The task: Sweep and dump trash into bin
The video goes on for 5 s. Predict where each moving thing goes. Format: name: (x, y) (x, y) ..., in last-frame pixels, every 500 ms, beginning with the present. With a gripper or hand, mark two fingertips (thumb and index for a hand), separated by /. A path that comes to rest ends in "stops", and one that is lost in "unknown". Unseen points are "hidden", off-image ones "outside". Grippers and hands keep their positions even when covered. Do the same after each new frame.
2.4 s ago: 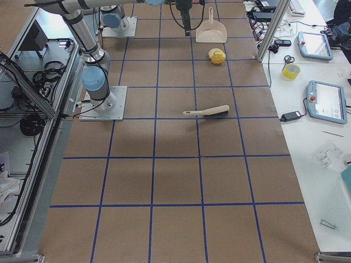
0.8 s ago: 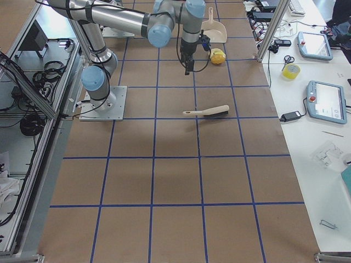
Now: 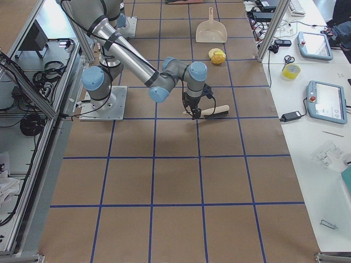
beige hand brush: (208, 112) (208, 112) (209, 108) (212, 95) (214, 83) (214, 73) (214, 64) (213, 58) (211, 54) (210, 50) (208, 47)
orange-brown bread roll: (218, 59) (218, 59) (218, 59) (218, 59) (218, 59) (218, 58) (218, 57) (218, 55) (217, 51) (216, 47) (214, 43)
yellow sponge piece: (220, 54) (220, 54) (220, 54) (220, 54) (220, 54) (220, 54) (219, 54) (218, 52) (217, 49) (214, 45) (212, 42)
pale curved pastry piece: (214, 53) (214, 53) (214, 53) (214, 53) (214, 53) (214, 53) (214, 53) (214, 51) (212, 48) (210, 45) (208, 42)
robot's left gripper: outside/(186, 2) (207, 6)/(196, 7) (216, 9)/(205, 9) (218, 13)/(207, 13) (217, 14)/(206, 14) (216, 18)/(207, 17) (213, 18)/(209, 18) stops
robot's right gripper: (186, 108)/(194, 119) (187, 110)/(192, 120) (189, 114)/(190, 117) (192, 107)/(194, 110) (195, 84)/(196, 87) (197, 65)/(197, 67) (196, 58)/(196, 60) (195, 55)/(195, 57) (194, 52)/(194, 54) (192, 49)/(192, 51) (190, 46)/(190, 48)

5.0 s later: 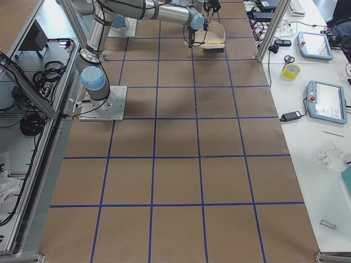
beige hand brush: (208, 47) (208, 45) (207, 43) (206, 39) (206, 36) (207, 34) (207, 31) (212, 37) (215, 51) (217, 70) (215, 84)
beige dustpan: (210, 31) (210, 31) (210, 31) (210, 31) (209, 31) (209, 31) (209, 31) (210, 31) (209, 25) (206, 12) hidden
orange-brown bread roll: (214, 43) (214, 41) (213, 39) (213, 36) (214, 34) (214, 33) (214, 31) (215, 32) (214, 26) (212, 15) hidden
yellow sponge piece: (212, 42) (210, 35) (209, 31) (209, 31) (208, 31) (208, 30) (208, 30) (208, 30) (206, 25) (204, 14) hidden
pale curved pastry piece: (208, 42) (205, 36) (202, 33) (202, 33) (202, 33) (202, 33) (201, 33) (202, 34) (201, 28) (198, 17) hidden
robot's left gripper: (212, 18)/(208, 18) (212, 18)/(208, 18) (212, 18)/(208, 18) (212, 18)/(208, 18) (212, 18)/(208, 18) (212, 19)/(208, 18) (211, 19)/(208, 19) (211, 20)/(208, 19) (212, 19)/(208, 18) (209, 6)/(205, 6) outside
robot's right gripper: (190, 46)/(190, 48) (190, 44)/(190, 46) (189, 42)/(189, 44) (188, 38)/(188, 40) (189, 34)/(189, 36) (190, 30)/(190, 32) (190, 28)/(190, 31) (193, 31)/(192, 34) (200, 43)/(200, 46) (200, 65)/(200, 68) (195, 78)/(195, 81)

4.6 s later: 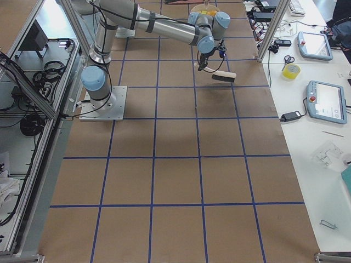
beige hand brush: (218, 73) (214, 86) (211, 98) (210, 105) (211, 108) (211, 110) (211, 110) (209, 111) stops
robot's left gripper: (208, 4)/(204, 3) outside outside outside outside stops
robot's right gripper: (199, 68)/(199, 71) (194, 81)/(194, 84) (189, 100)/(190, 104) (191, 106)/(192, 110) (192, 108)/(192, 111) (191, 107)/(191, 111) (190, 108)/(190, 111) (190, 107)/(190, 112) (191, 105)/(191, 114) (196, 97)/(197, 107) (200, 67)/(201, 80)

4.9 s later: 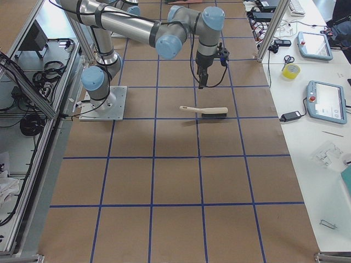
robot's right gripper: (199, 75)/(201, 88) (200, 44)/(201, 57) (193, 26)/(194, 38) (184, 26)/(185, 38) (189, 26)/(190, 37) (191, 27)/(192, 38) (190, 30)/(191, 40) stops

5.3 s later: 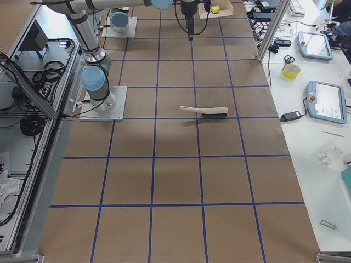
beige dustpan: (216, 7) (214, 15) (212, 21) (211, 23) (210, 25) (210, 24) hidden hidden hidden hidden hidden
yellow sponge piece: (215, 9) (213, 18) (211, 24) (210, 26) (209, 27) (210, 27) hidden hidden hidden hidden hidden
green-handled reacher tool: (331, 14) (319, 26) (309, 36) (304, 40) (299, 43) stops
human hand: (331, 4)/(326, 5) (325, 10)/(319, 11) (320, 14)/(313, 15) (316, 15)/(309, 16) (313, 17)/(305, 17) (313, 18)/(305, 18) (312, 20)/(305, 18) stops
robot's left gripper: outside (210, 6)/(206, 6) (206, 12)/(202, 12) (206, 13)/(202, 13) (208, 13)/(204, 13) (209, 12)/(205, 12) (209, 2)/(205, 2) outside outside outside outside

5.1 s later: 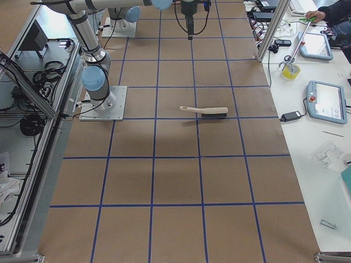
robot's left gripper: outside outside outside outside outside outside outside (216, 10)/(212, 10) (213, 16)/(210, 15) stops

